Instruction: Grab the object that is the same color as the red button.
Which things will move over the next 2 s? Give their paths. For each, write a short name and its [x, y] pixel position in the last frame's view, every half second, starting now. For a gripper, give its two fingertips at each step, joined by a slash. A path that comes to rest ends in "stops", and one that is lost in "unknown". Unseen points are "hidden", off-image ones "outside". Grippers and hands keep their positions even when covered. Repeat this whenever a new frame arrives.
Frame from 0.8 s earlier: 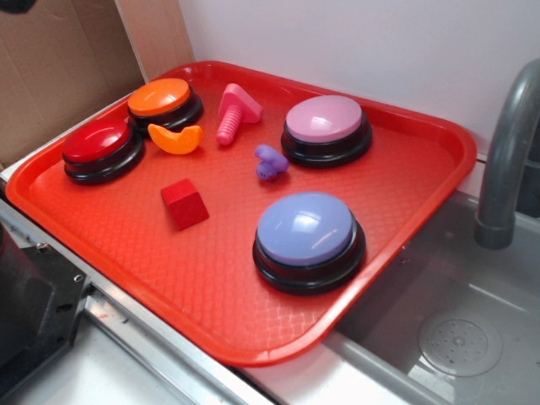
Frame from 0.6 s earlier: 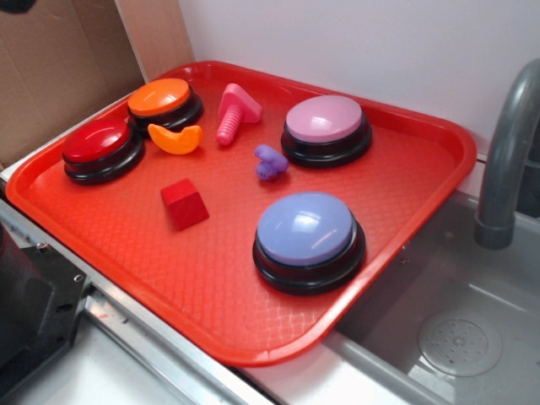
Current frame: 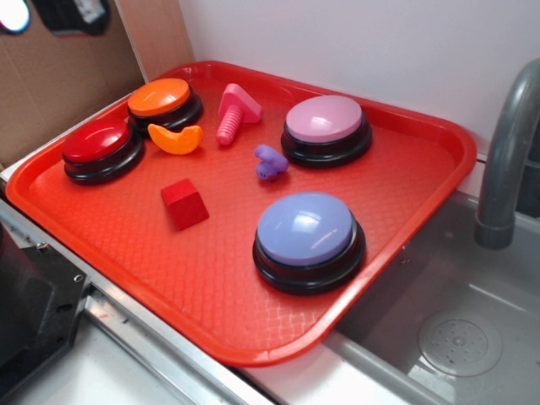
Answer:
robot's right gripper: [30, 41]/[94, 40] [111, 131]/[186, 110] [149, 199]/[215, 172] [155, 230]/[215, 204] [166, 222]/[212, 206]

